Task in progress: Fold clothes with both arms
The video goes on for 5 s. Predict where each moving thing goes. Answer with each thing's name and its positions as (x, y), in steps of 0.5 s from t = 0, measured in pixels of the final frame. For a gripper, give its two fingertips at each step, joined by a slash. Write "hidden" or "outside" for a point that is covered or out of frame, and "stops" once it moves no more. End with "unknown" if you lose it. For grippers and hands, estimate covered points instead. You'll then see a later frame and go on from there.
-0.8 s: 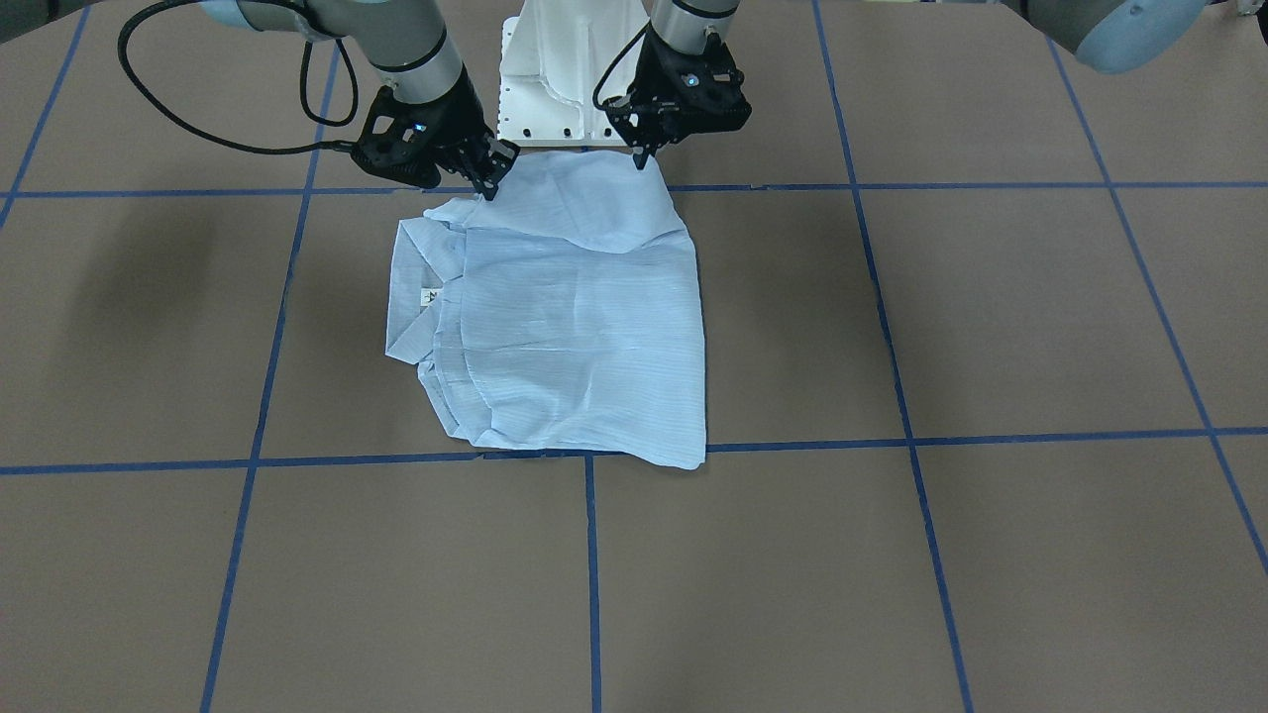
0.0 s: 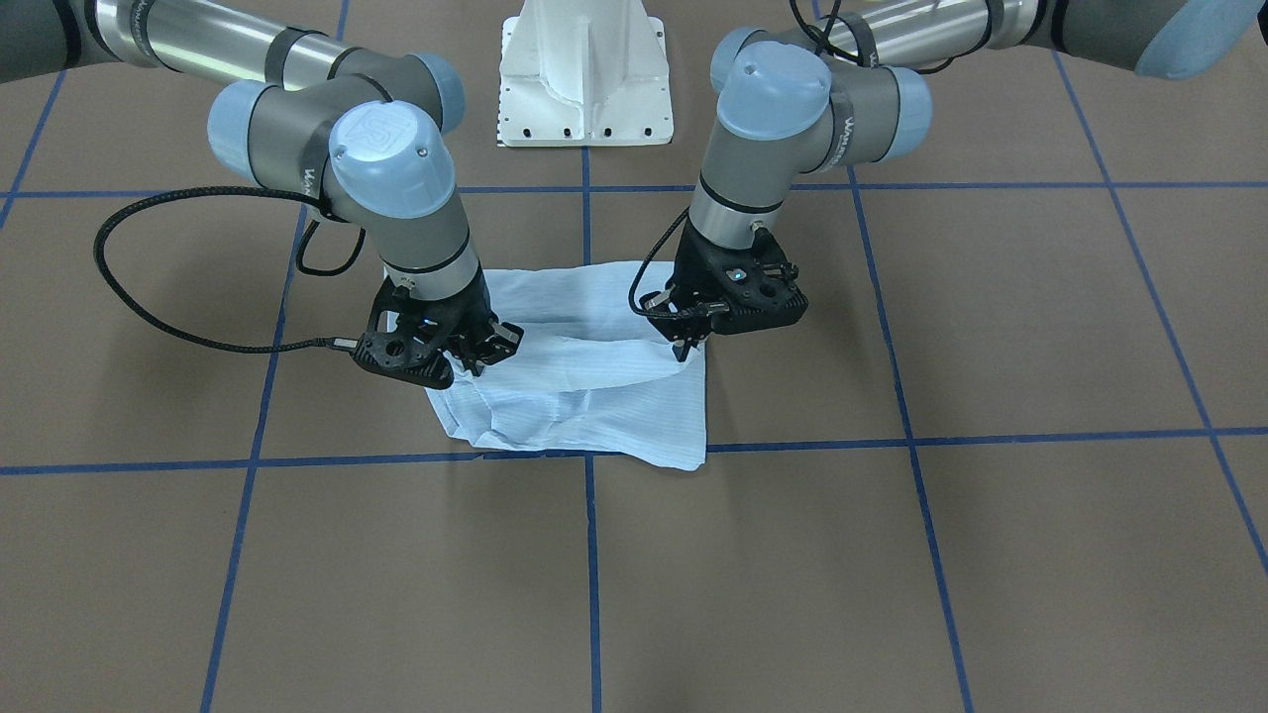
robot's left gripper: (681, 355)/(680, 355) (689, 386)/(688, 386) (683, 392)/(681, 392) (728, 396)/(679, 405) (812, 398)/(740, 409) (1046, 399)/(963, 396) outside/(1254, 356) outside outside outside outside
robot's right gripper: (478, 368)/(477, 368) (488, 412)/(487, 411) (497, 425)/(486, 422) (519, 440)/(453, 427) (524, 423)/(447, 416) (303, 488)/(210, 494) outside outside outside outside outside

